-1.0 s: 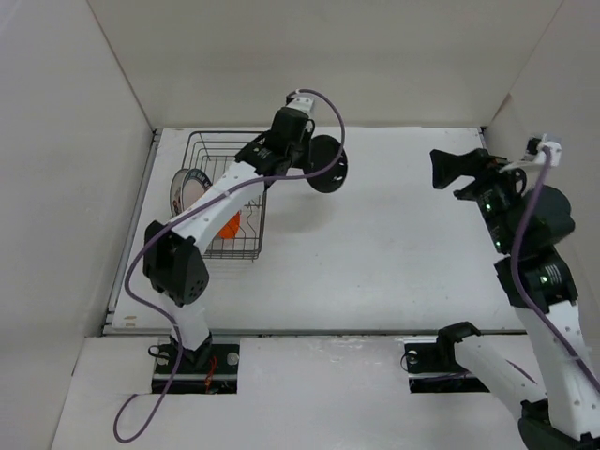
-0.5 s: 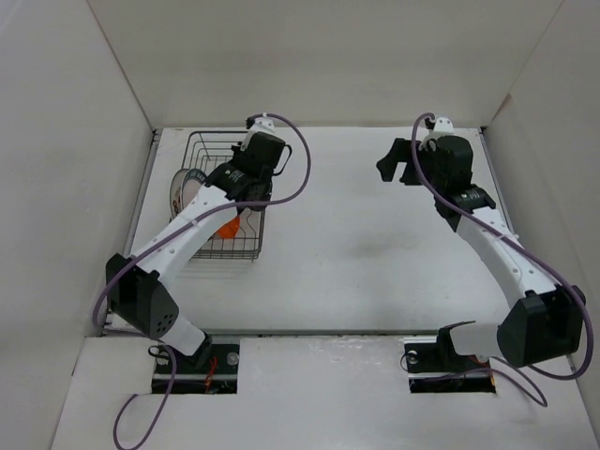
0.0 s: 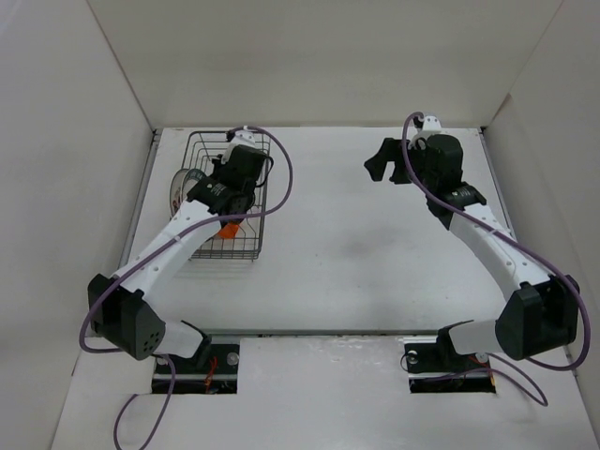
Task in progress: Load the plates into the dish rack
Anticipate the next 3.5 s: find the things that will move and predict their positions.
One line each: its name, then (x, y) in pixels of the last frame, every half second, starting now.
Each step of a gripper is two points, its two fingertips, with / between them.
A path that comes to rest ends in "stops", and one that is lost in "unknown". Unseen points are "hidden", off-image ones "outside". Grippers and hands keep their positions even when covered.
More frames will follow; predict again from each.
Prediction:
black plate: (242, 200) (240, 208) (246, 211) stops
robot's left gripper: (216, 185)/(218, 185) (218, 194)/(219, 194) (212, 191)/(243, 198) (141, 113)/(189, 108) (119, 141)/(171, 135) (124, 160)/(172, 154) (119, 163)/(168, 155) (110, 169)/(159, 159)
robot's right gripper: (366, 163)/(394, 162) (366, 163)/(393, 162) (365, 164)/(393, 163) (402, 130)/(440, 132) (443, 154)/(485, 156) (445, 157)/(488, 158) (452, 158)/(496, 160) (452, 159)/(496, 160)

